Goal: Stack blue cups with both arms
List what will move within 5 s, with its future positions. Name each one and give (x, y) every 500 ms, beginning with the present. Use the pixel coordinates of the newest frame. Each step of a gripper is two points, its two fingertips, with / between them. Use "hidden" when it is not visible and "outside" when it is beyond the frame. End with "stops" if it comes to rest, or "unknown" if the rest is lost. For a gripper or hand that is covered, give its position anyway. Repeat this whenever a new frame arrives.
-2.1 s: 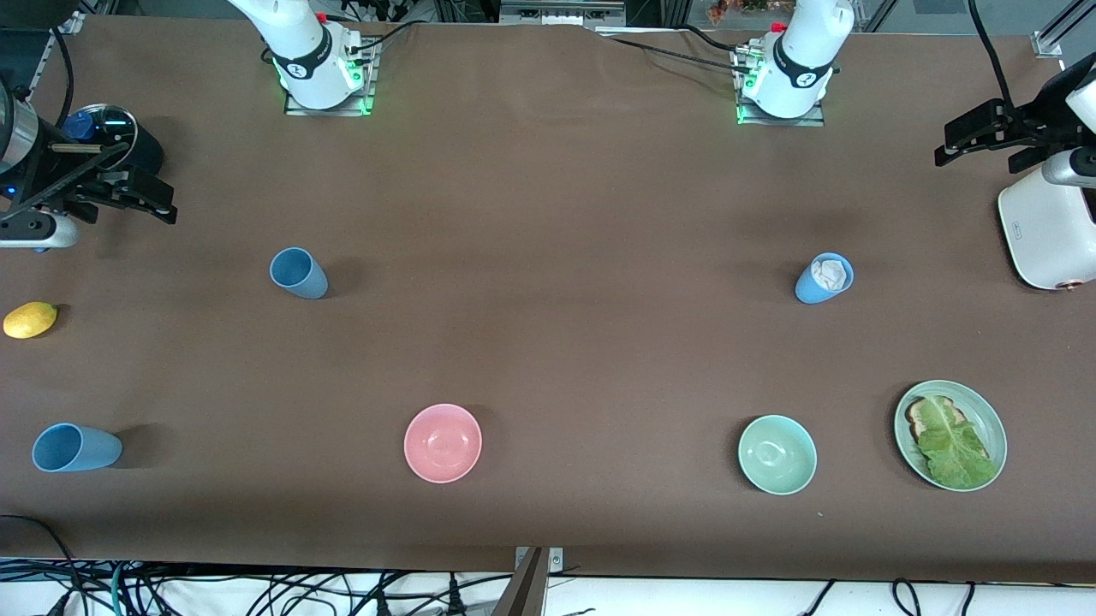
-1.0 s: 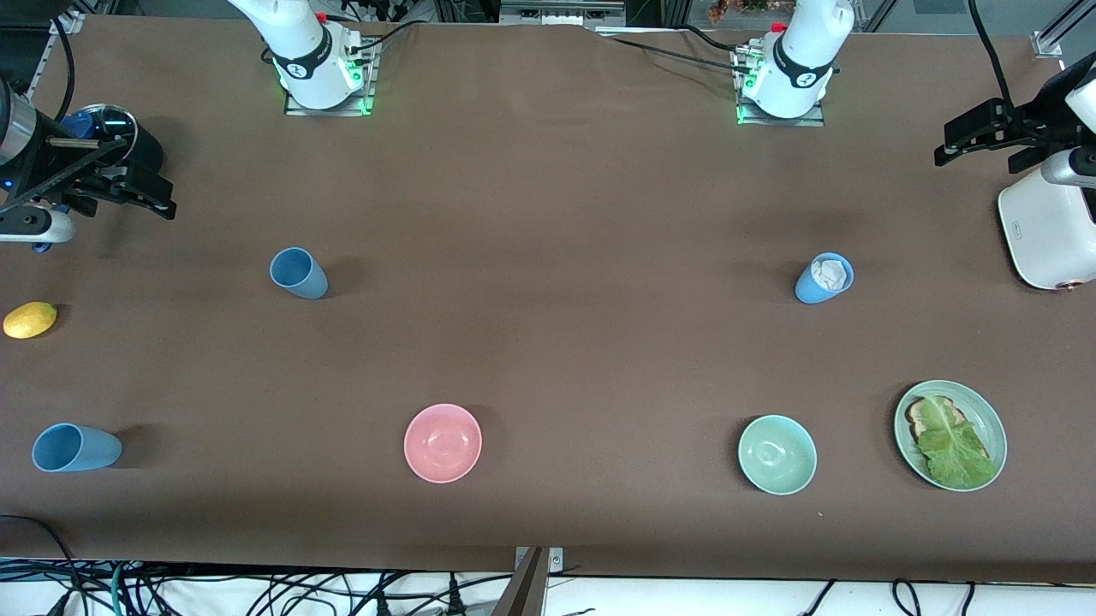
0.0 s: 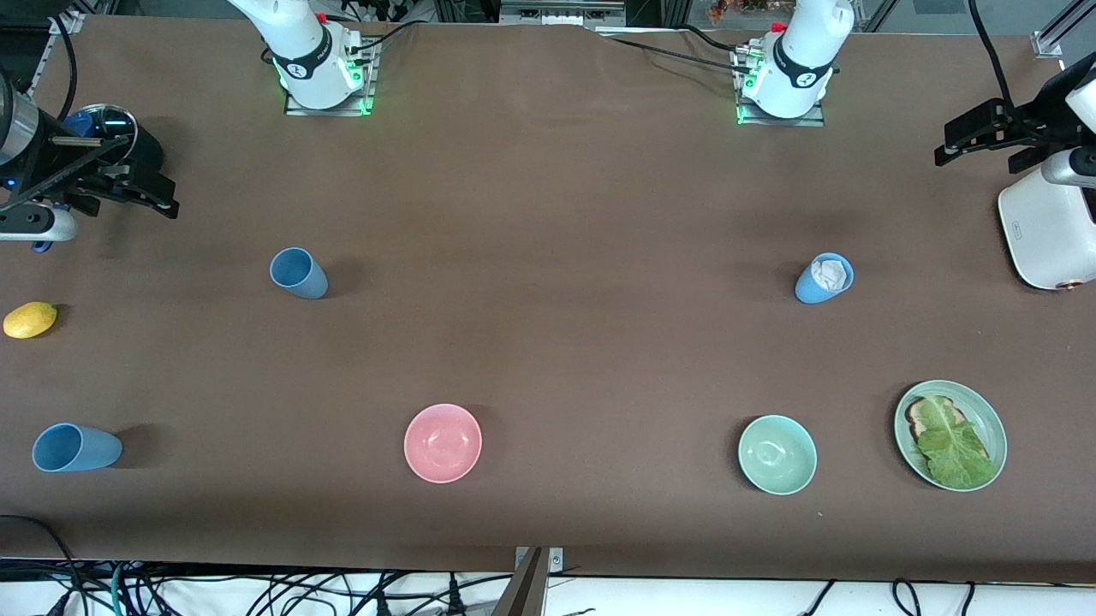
robot's left gripper: (938, 158)/(1007, 165) (938, 158)/(1007, 165) (939, 158)/(1007, 165) (936, 171)/(1003, 177) (910, 190)/(980, 199) (903, 226)/(968, 232) (900, 256)/(960, 265) (876, 266)/(931, 274) (858, 254)/(911, 262) (848, 256)/(898, 263) (840, 258)/(889, 264)
robot's right gripper: (101, 210)/(173, 212) (108, 211)/(179, 213) (110, 211)/(180, 213) (110, 212)/(180, 212) (109, 212)/(180, 211) (111, 212)/(182, 211) (113, 213)/(183, 212) (123, 219)/(191, 218) (127, 221)/(195, 221) (126, 220)/(194, 219) (115, 211)/(184, 211)

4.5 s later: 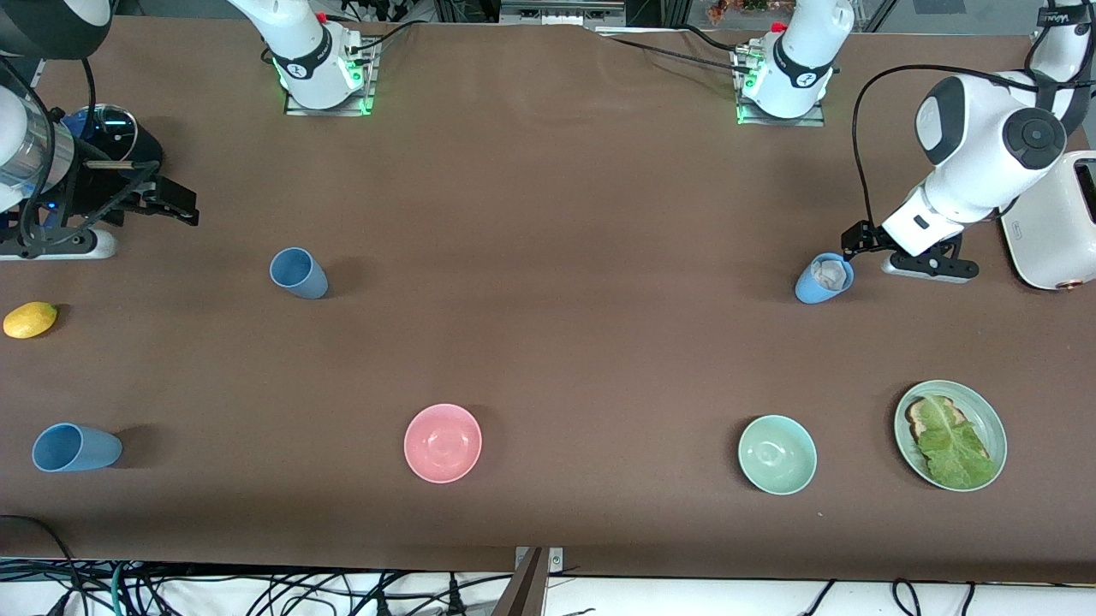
blue cup with white crumpled paper: (824, 279) (824, 279) (824, 279) (824, 279) (824, 279) (825, 279) (829, 278) (845, 272) (854, 259) (827, 247) (740, 231)
robot's left gripper: (847, 257)/(897, 263) (840, 258)/(889, 265) (835, 262)/(883, 269) (827, 271)/(874, 277) (824, 277)/(868, 282) (838, 282)/(849, 284) (843, 284)/(846, 284) (863, 276)/(866, 276) (893, 267)/(896, 268) (856, 254)/(860, 255) (766, 235)/(770, 235)

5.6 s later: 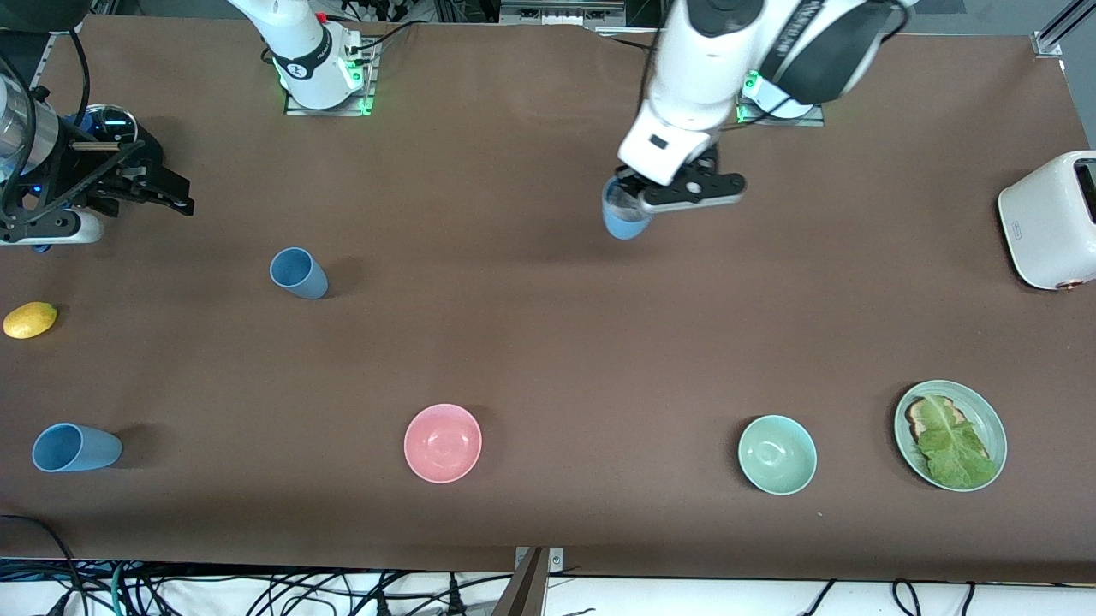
blue cup with white crumpled paper: (627, 207) (583, 227) (539, 247) (523, 263) (524, 279) (527, 288) stops
robot's left gripper: (647, 203)/(651, 203) (575, 205)/(578, 204) (544, 238)/(547, 237) (541, 255)/(544, 254) (542, 275)/(545, 274) (543, 285)/(546, 284) (537, 288)/(551, 284) (523, 296)/(565, 282) (516, 295)/(562, 282) (524, 281)/(574, 271) (550, 264)/(605, 256)
robot's right gripper: (120, 210)/(188, 209) (120, 210)/(188, 209) (120, 211)/(188, 209) (120, 211)/(188, 210) (122, 212)/(190, 211) (125, 214)/(192, 213) (133, 221)/(199, 220) (146, 238)/(209, 237) (170, 258)/(228, 257) (198, 271)/(251, 270) (220, 266)/(269, 266)

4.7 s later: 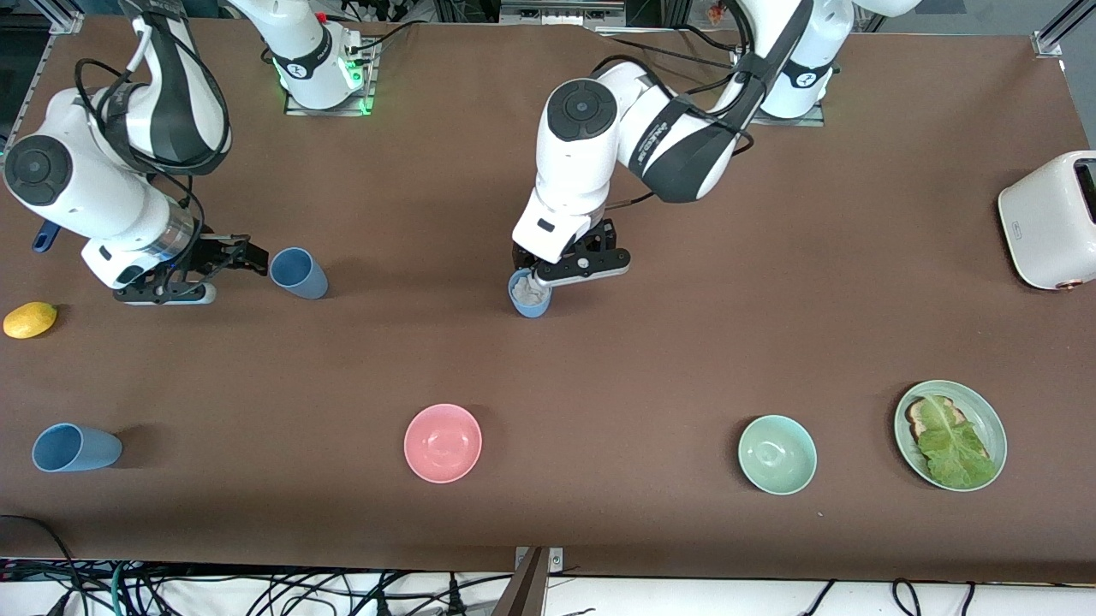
empty blue cup: (298, 272) (298, 272) (298, 272) (298, 272) (298, 272) (296, 274) (289, 280) (317, 283) (371, 283) (429, 283) (502, 273)
robot's left gripper: (534, 272)/(587, 262) (584, 265)/(643, 261) (691, 276)/(756, 277) (781, 283)/(849, 278) (890, 299)/(956, 284) (922, 269)/(991, 263) (931, 230)/(1003, 231) (946, 210)/(1020, 214) (945, 186)/(1020, 190) (948, 178)/(1023, 183) (940, 182)/(1013, 186)
robot's right gripper: (210, 271)/(261, 270) (221, 266)/(270, 265) (230, 263)/(277, 262) (238, 266)/(284, 263) (239, 279)/(283, 275) (253, 281)/(278, 279) (266, 283)/(268, 282) (256, 290)/(258, 290) (298, 291)/(301, 290) (400, 281)/(403, 281) (476, 265)/(479, 265)

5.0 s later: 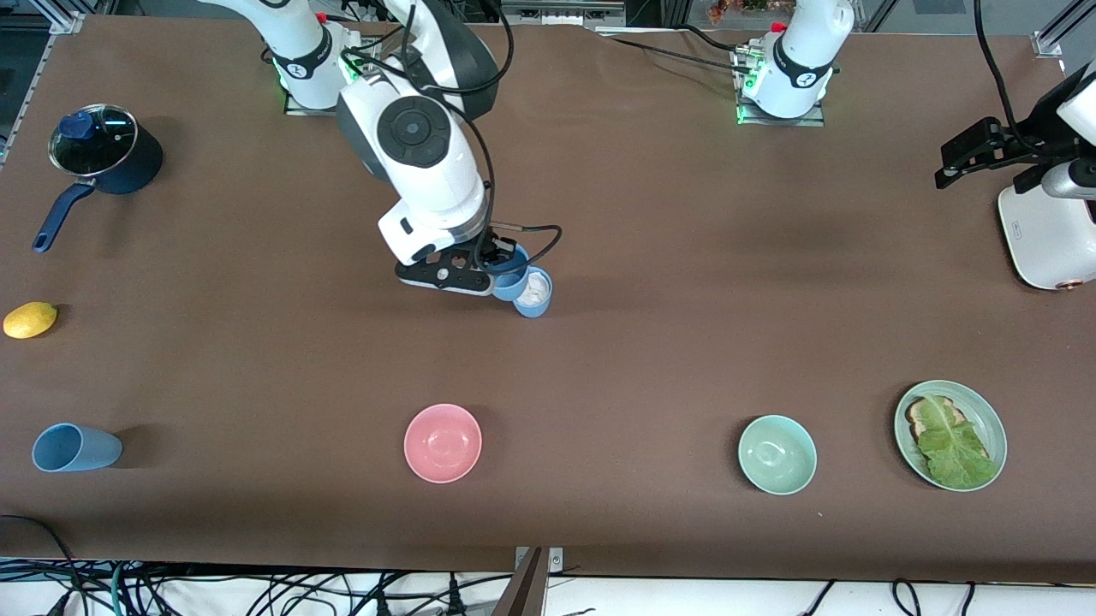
empty blue cup: (507, 272) (526, 271) (528, 274) stops
robot's right gripper: (479, 264)/(482, 264) (499, 263)/(502, 264) (503, 269)/(506, 270) (504, 272)/(507, 272) (503, 271)/(506, 271) (497, 269)/(513, 273) (442, 269)/(495, 279) (312, 257)/(374, 262) (188, 234)/(255, 237) (141, 230)/(209, 230) (130, 225)/(198, 225)

